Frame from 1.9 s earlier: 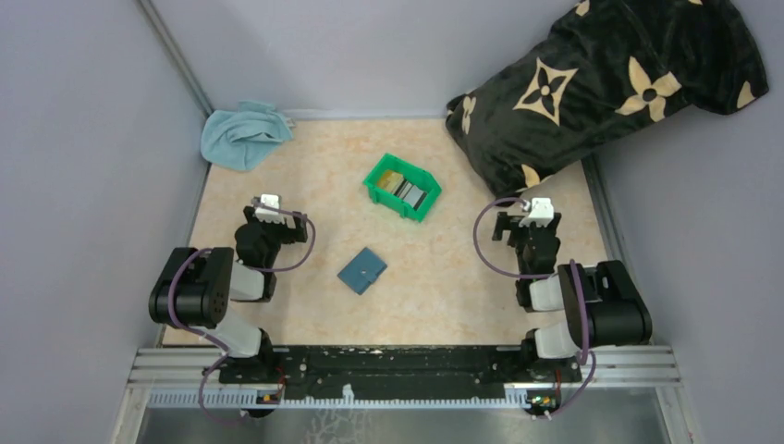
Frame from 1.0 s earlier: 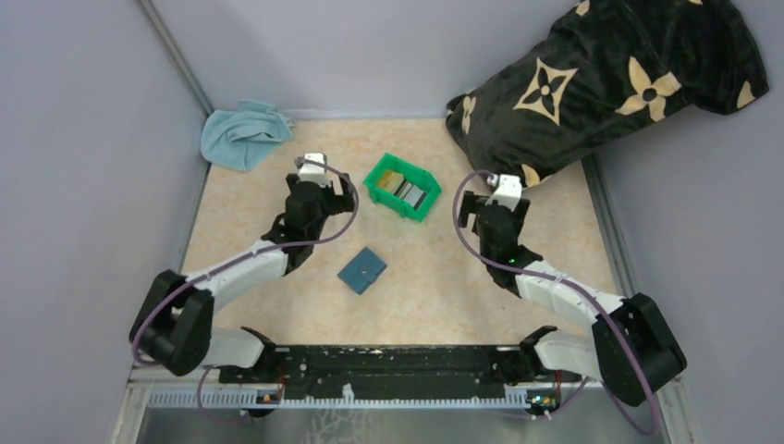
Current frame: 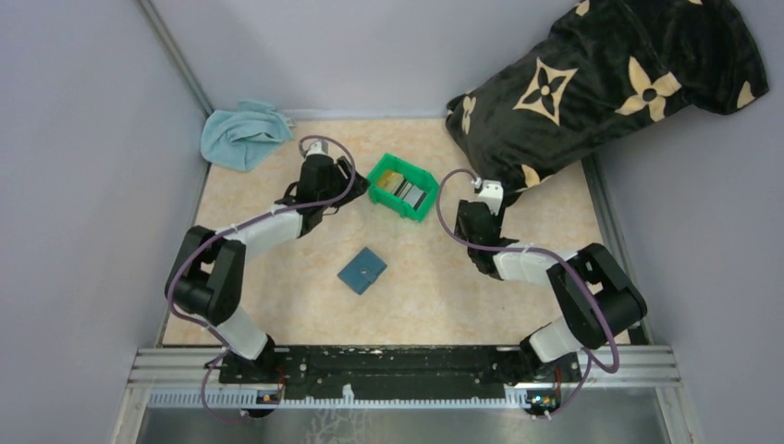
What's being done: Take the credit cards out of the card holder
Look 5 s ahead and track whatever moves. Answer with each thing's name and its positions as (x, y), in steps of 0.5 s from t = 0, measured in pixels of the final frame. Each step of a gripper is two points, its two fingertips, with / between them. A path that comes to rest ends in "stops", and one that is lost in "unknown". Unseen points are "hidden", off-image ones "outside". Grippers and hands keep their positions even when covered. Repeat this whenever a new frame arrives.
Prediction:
green plastic bin with cards: (402, 188) (402, 188) (404, 188) (399, 196) (364, 194) stops
blue card holder: (363, 271) (363, 271) (363, 271) (363, 271) (363, 271) (363, 271) (363, 271) (366, 272) (376, 273) stops
robot's left gripper: (353, 191)/(369, 182) (363, 183)/(373, 174) (367, 182)/(371, 179) (365, 175)/(365, 175) (319, 188)/(333, 175) (325, 193)/(327, 192) (331, 256)/(334, 255) (352, 265)/(353, 264) (346, 269)/(357, 265) (346, 268)/(355, 265) (355, 271)/(355, 271)
robot's right gripper: (465, 222)/(485, 225) (465, 223)/(484, 226) (465, 223)/(485, 226) (464, 224)/(483, 227) (461, 224)/(480, 227) (414, 235)/(424, 231) (387, 272)/(388, 271) (385, 259)/(385, 259) (380, 255)/(389, 250) (393, 253)/(403, 247) (378, 266)/(387, 259)

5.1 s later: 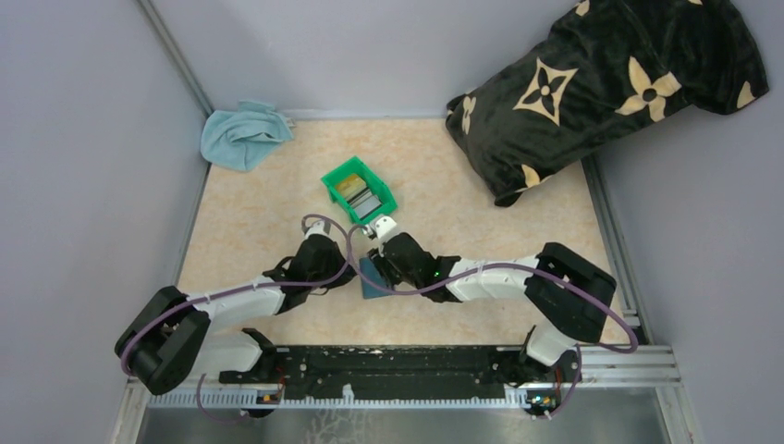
blue card holder: (377, 277) (376, 277) (376, 277) (379, 278) (386, 279) (396, 281) (398, 278) (403, 274) (401, 275) (406, 276) (417, 270)
robot's left gripper: (356, 272)/(356, 272) (358, 271)/(358, 271) (360, 267)/(361, 267) (371, 273)/(375, 272) (369, 271)/(387, 265) (371, 268)/(394, 264) (365, 264)/(385, 261) (366, 252)/(389, 249) (386, 260)/(386, 260) (385, 273)/(396, 272) (382, 272)/(397, 272)
robot's right gripper: (377, 268)/(386, 261) (375, 276)/(379, 272) (379, 272)/(379, 272) (388, 270)/(388, 270) (411, 273)/(411, 273) (407, 258)/(407, 258) (406, 257)/(406, 257) (409, 251)/(409, 251) (408, 249)/(408, 249) (423, 246)/(423, 246) (453, 252)/(453, 252)

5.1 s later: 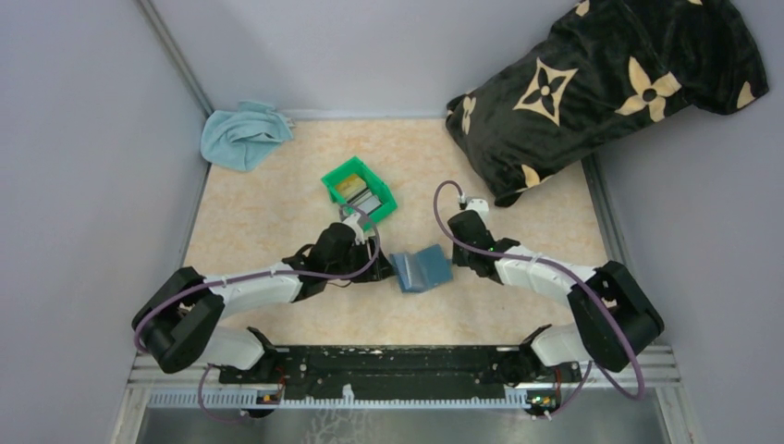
blue card holder: (420, 269) (431, 266) (431, 266) (431, 266) (425, 270) (410, 275) (394, 282) (386, 283) (394, 274) (397, 249) (398, 251)
robot's left gripper: (382, 272)/(397, 272) (389, 269)/(401, 269) (396, 251)/(411, 251) (387, 250)/(411, 250) (385, 252)/(409, 253) (383, 248)/(406, 248) (372, 247)/(394, 244) (375, 254)/(386, 251) (364, 245)/(377, 242) (361, 248)/(375, 244) (342, 254)/(357, 250)
robot's right gripper: (459, 253)/(459, 253) (460, 251)/(460, 251) (449, 241)/(467, 241) (437, 259)/(447, 259) (433, 267)/(436, 266) (413, 267)/(414, 267) (391, 275)/(392, 275) (382, 283)/(382, 283) (406, 254)/(406, 254) (405, 250)/(405, 250) (388, 262)/(388, 262)

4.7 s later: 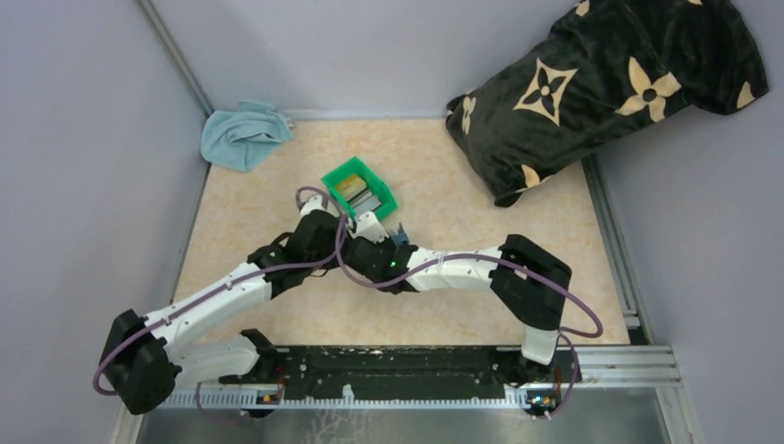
blue card holder: (397, 249) (399, 253) (404, 255) (409, 255) (412, 256) (412, 259) (410, 265) (409, 267) (413, 264) (416, 261) (413, 252)
robot's left gripper: (347, 253)/(362, 248) (345, 252)/(359, 247) (353, 252)/(368, 248) (356, 246)/(373, 241) (355, 248)/(372, 244) (375, 229)/(391, 224) (380, 247)/(393, 242) (372, 264)/(380, 261) stops
robot's right gripper: (390, 256)/(390, 256) (389, 265)/(389, 265) (407, 249)/(407, 249) (401, 256)/(401, 256) (390, 265)/(406, 257) (388, 276)/(399, 270) (380, 291)/(399, 279) (374, 293)/(391, 281) (397, 275)/(403, 271) (398, 267)/(414, 259) (403, 245)/(405, 244)

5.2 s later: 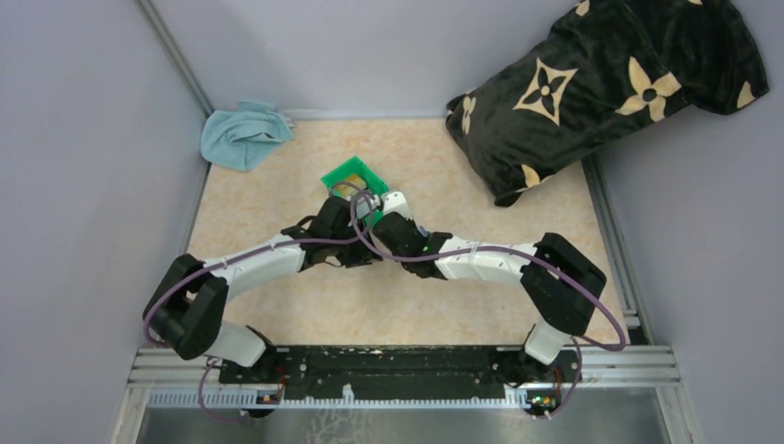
blue card holder: (412, 248) (408, 249) (407, 251) (397, 260) (393, 262) stops
robot's left gripper: (372, 262)/(382, 258) (371, 264)/(381, 261) (359, 262)/(370, 259) (352, 251)/(364, 246) (351, 245)/(363, 239) (360, 264)/(370, 260) stops
robot's right gripper: (401, 240)/(401, 240) (387, 254)/(396, 249) (376, 270)/(396, 260) (363, 279)/(383, 268) (359, 288)/(379, 275) (358, 287)/(378, 274) (368, 283)/(387, 272) (390, 268)/(410, 261) (398, 272)/(418, 265) (390, 274)/(410, 267) (383, 269)/(403, 262)

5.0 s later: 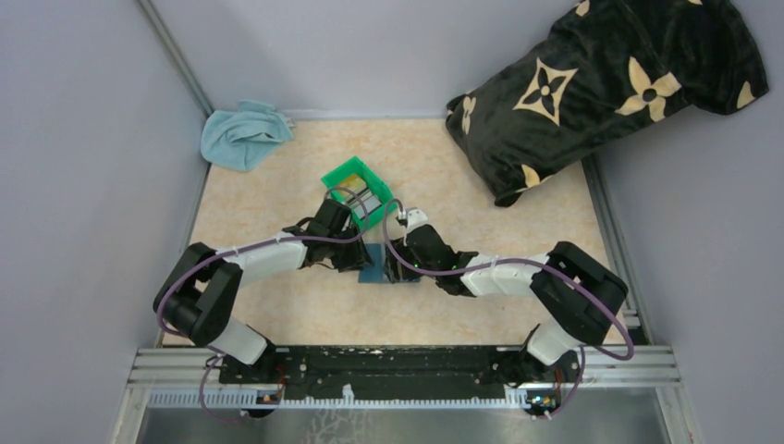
robot's left gripper: (363, 267)/(373, 264) (363, 267)/(373, 264) (363, 267)/(373, 264) (360, 268)/(371, 265) (348, 264)/(366, 258) (369, 245)/(377, 244) (380, 266)/(380, 266) stops
robot's right gripper: (383, 269)/(403, 262) (379, 265)/(399, 258) (365, 266)/(383, 256) (363, 272)/(381, 262) (385, 278)/(394, 274) (388, 275)/(391, 274) (390, 271)/(393, 271) (389, 269)/(398, 267) (391, 267)/(399, 265) (393, 266)/(401, 265) (386, 262)/(394, 261)

